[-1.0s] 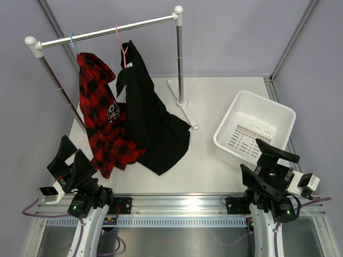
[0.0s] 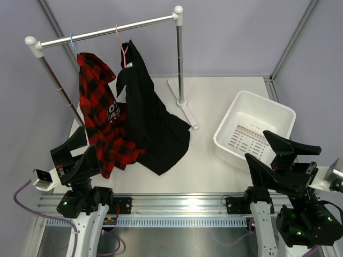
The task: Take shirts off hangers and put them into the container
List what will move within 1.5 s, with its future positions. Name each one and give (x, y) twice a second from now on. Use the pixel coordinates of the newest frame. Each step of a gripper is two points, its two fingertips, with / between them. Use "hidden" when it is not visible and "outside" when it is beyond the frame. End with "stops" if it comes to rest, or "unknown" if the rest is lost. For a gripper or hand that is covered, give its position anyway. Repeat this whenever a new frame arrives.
robot's left gripper: (81, 126)/(91, 143) (79, 130)/(84, 128) (87, 139)/(100, 133) unknown
robot's right gripper: (250, 151)/(267, 129) (226, 116)/(231, 108) (231, 114)/(241, 101) unknown

